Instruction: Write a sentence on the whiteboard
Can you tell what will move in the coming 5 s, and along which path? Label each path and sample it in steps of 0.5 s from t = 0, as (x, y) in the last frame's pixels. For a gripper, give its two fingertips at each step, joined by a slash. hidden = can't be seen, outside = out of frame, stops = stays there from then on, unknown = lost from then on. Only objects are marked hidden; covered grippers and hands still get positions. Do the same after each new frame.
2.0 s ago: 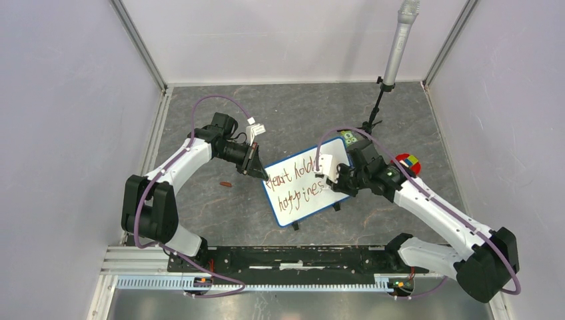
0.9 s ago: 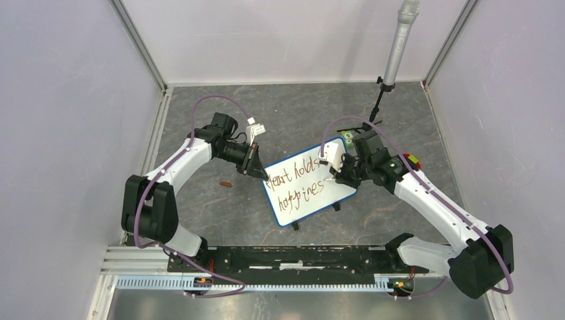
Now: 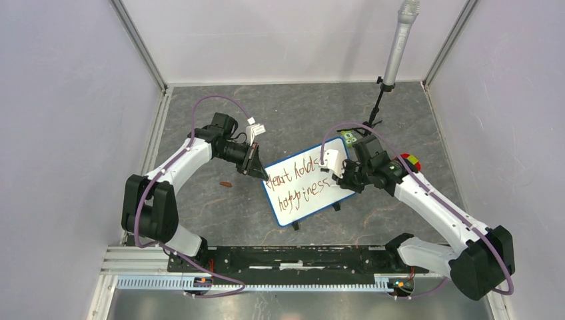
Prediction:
white marker pen: (342, 183) (339, 186) (346, 182) (345, 179) (338, 168) (332, 159) (330, 153) (331, 152) (331, 152) (328, 147) (321, 126)
red marker cap: (226, 184) (226, 184) (226, 184) (226, 184) (226, 184) (226, 184) (226, 184) hidden hidden hidden (244, 118)
robot's left gripper: (268, 178)/(268, 178) (268, 178)/(268, 178) (268, 178)/(268, 178) (268, 178)/(268, 178) (263, 168)/(268, 171) (216, 162)/(221, 170) (220, 179)/(220, 189) (227, 180)/(226, 189) (223, 179)/(223, 181) (228, 164)/(228, 165) (247, 111)/(248, 111)
robot's right gripper: (342, 184)/(342, 183) (338, 188)/(338, 187) (345, 183)/(346, 182) (345, 183)/(346, 182) (336, 169)/(336, 168) (328, 158)/(329, 157) (329, 153)/(330, 152) (330, 152)/(331, 151) (331, 152)/(331, 151) (328, 148)/(329, 147) (319, 118)/(319, 117)

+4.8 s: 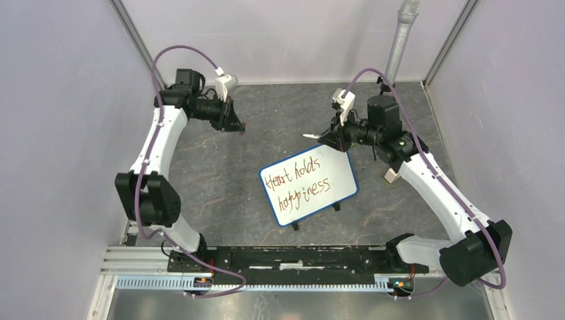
white marker pen: (322, 138) (320, 100) (303, 130) (299, 131) (295, 120) (285, 124) (283, 124) (283, 124) (285, 124) (288, 125) (292, 125)
red marker cap: (243, 128) (248, 97) (252, 103) (262, 105) (266, 103) (263, 99) (266, 102) (268, 104) (271, 105) (275, 104) (279, 103)
robot's left gripper: (244, 128)/(245, 129) (249, 97)/(250, 96) (254, 103)/(254, 102) (266, 105)/(266, 103) (267, 103)/(267, 101) (265, 99)/(265, 98) (267, 101)/(267, 100) (269, 105)/(269, 103) (273, 107)/(273, 105) (278, 105)/(278, 104) (283, 106)/(283, 105)
robot's right gripper: (319, 137)/(320, 136) (321, 100)/(322, 99) (303, 130)/(303, 129) (293, 134)/(294, 133) (294, 119)/(295, 118) (285, 125)/(286, 124) (284, 124)/(285, 123) (285, 123)/(286, 122) (284, 120)/(285, 119) (284, 116)/(285, 115) (288, 117)/(289, 116)

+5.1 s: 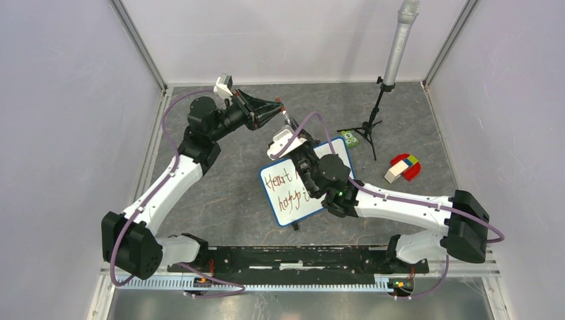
white marker pen: (292, 126) (294, 126) (307, 123) (313, 126) (308, 136) (306, 138) (304, 137) (301, 133) (292, 122) (260, 115) (234, 174)
red marker cap: (280, 103) (282, 103) (296, 102) (303, 105) (296, 115) (294, 118) (292, 117) (291, 113) (279, 101) (249, 96) (233, 156)
robot's left gripper: (284, 107)/(284, 106) (286, 108)/(286, 107) (283, 105)/(285, 100) (282, 101)/(284, 95) (294, 110)/(295, 105) (297, 111)/(298, 110) (299, 109)/(299, 109) (299, 105)/(299, 104) (280, 82)/(280, 82) (250, 85)/(250, 85) (237, 160)/(238, 160)
robot's right gripper: (289, 117)/(290, 116) (291, 116)/(292, 116) (307, 116)/(308, 116) (310, 123)/(311, 123) (304, 129)/(305, 128) (301, 132)/(302, 131) (299, 129)/(300, 129) (299, 124)/(300, 123) (295, 139)/(308, 131) (299, 140)/(316, 119) (336, 149)/(355, 126)

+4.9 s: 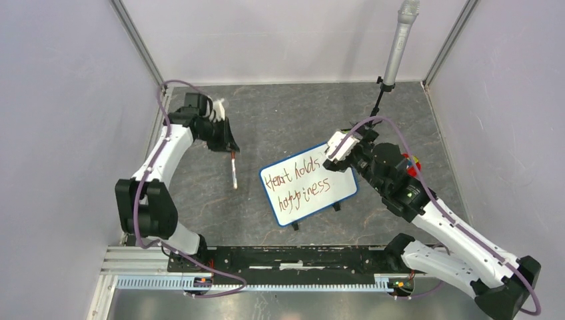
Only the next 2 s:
white marker pen: (234, 171) (233, 196) (234, 200) stops
red marker cap: (233, 153) (234, 179) (236, 183) stops
robot's left gripper: (237, 150)/(238, 150) (239, 178)/(240, 178) (235, 182)/(239, 182) (227, 172)/(246, 172) (192, 119)/(211, 115)
robot's right gripper: (331, 146)/(350, 122) (344, 166)/(362, 145) (339, 175)/(354, 153) (350, 168)/(366, 149) (387, 149)/(406, 135)

